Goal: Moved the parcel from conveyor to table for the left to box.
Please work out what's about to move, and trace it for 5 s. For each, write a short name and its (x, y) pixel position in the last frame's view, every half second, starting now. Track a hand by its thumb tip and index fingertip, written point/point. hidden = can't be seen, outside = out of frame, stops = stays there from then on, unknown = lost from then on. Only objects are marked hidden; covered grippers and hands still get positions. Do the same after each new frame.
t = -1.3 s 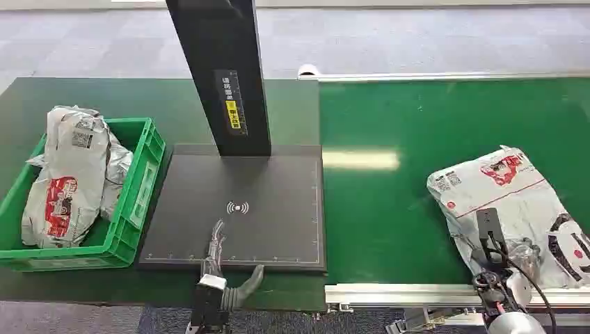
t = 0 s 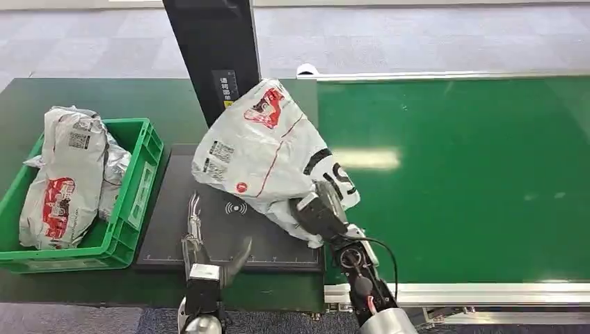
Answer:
large white SF mailer parcel: (272, 160) (229, 169) (201, 176) (186, 168) (180, 164) (191, 178) (202, 191) (209, 202) (208, 209) (210, 211) (212, 214)
left robot hand: (250, 239)/(196, 193) (224, 228)/(161, 192) (205, 221)/(133, 190) (172, 196)/(101, 170) (132, 167)/(66, 155) (103, 157)/(40, 160) (75, 146)/(15, 165) (94, 148)/(46, 152) (185, 170)/(161, 111) (208, 184)/(192, 133) (230, 197)/(222, 155)
right robot hand: (291, 203)/(314, 183) (256, 216)/(280, 189) (224, 233)/(245, 180) (218, 236)/(251, 163) (227, 231)/(272, 155) (235, 229)/(275, 156) (242, 228)/(279, 157) (250, 228)/(281, 158) (256, 229)/(282, 160) stops

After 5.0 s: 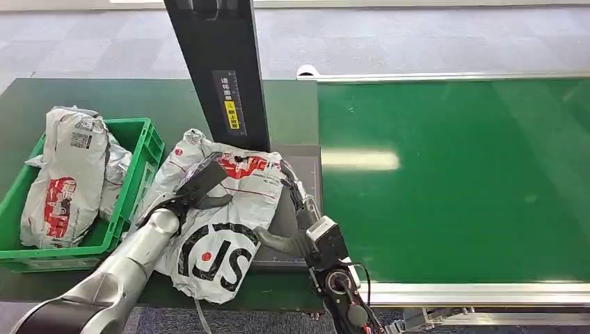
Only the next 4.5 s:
large white SF mailer parcel: (212, 214) (212, 223) (212, 209) (156, 158) (85, 106) (64, 111) (66, 141) (62, 160) (60, 164) (60, 164)
left robot hand: (230, 197)/(222, 155) (235, 189)/(231, 170) (227, 186)/(222, 168) (113, 128)/(101, 110) (17, 62)/(9, 44) (10, 53)/(0, 40) (21, 71)/(0, 64) (13, 69)/(0, 77) (76, 107)/(6, 86) (207, 211)/(151, 168)
right robot hand: (255, 230)/(282, 161) (259, 225)/(288, 159) (276, 224)/(309, 158) (289, 221)/(324, 159) (295, 222)/(328, 163) (298, 225)/(330, 167) (301, 226)/(333, 169) (305, 224)/(337, 170) (308, 222)/(341, 173) (301, 231)/(333, 186)

